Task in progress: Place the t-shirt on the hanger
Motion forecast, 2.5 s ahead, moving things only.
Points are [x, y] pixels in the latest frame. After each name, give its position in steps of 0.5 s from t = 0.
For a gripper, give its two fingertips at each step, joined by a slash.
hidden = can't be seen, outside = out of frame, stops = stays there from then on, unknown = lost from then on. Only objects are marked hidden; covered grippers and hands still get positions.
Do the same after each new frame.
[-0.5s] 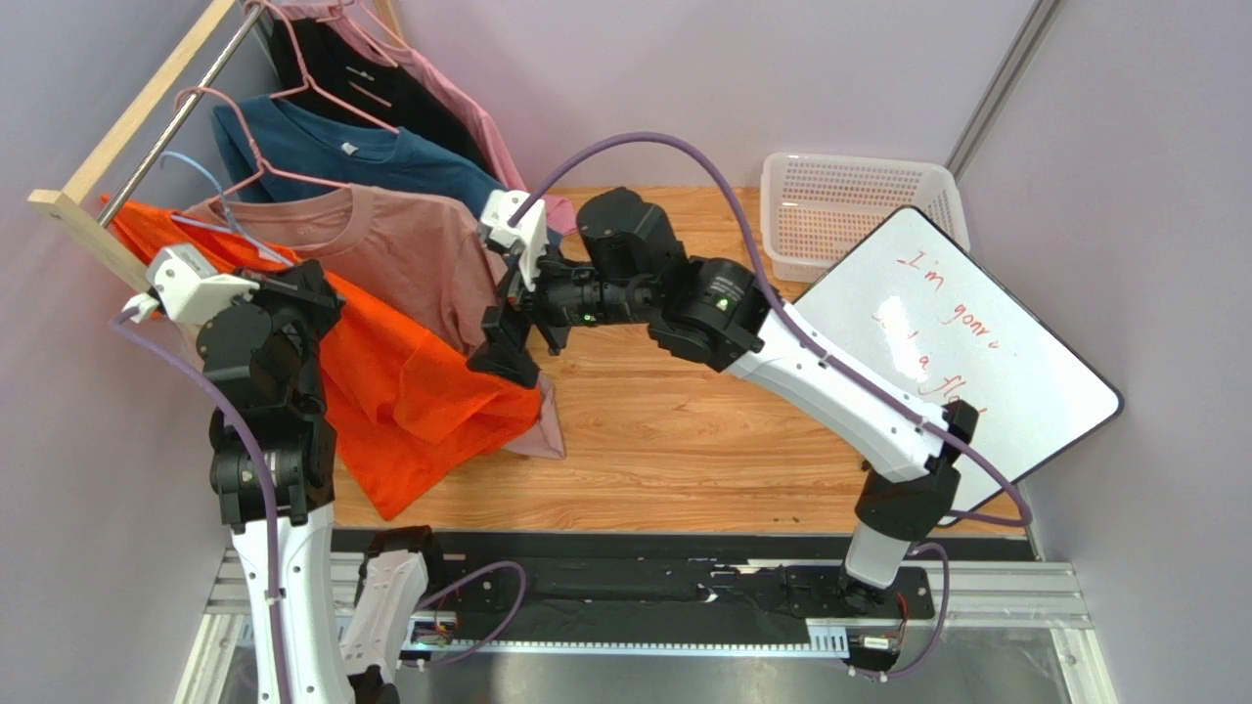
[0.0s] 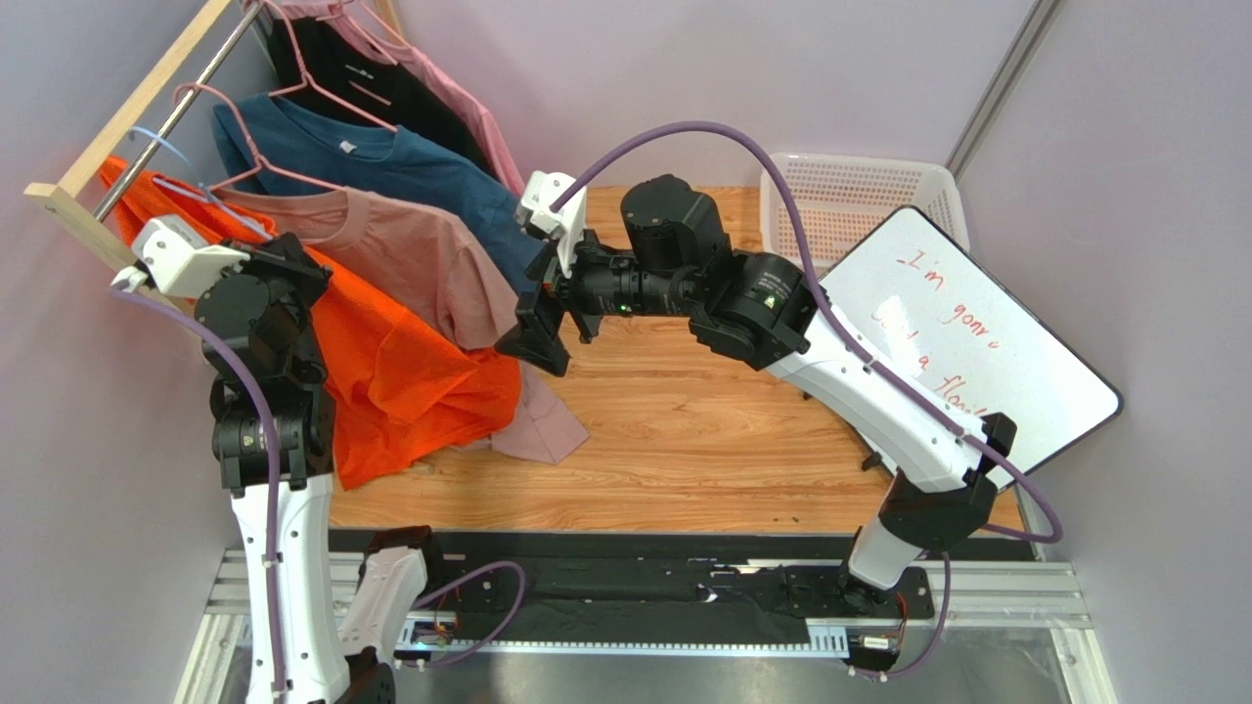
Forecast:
light blue hanger: [215, 207] [217, 213] [220, 239] stops
robot's left gripper: [283, 234]/[283, 234] [292, 237]/[292, 237] [294, 297]/[325, 261] [334, 393]/[402, 384] [419, 305]/[476, 340] [587, 262]/[623, 300]
robot's right gripper: [498, 342]/[526, 274] [507, 337]/[536, 270] [528, 343]/[559, 275] [582, 339]/[617, 269] [704, 335]/[756, 292] [742, 364]/[795, 329]

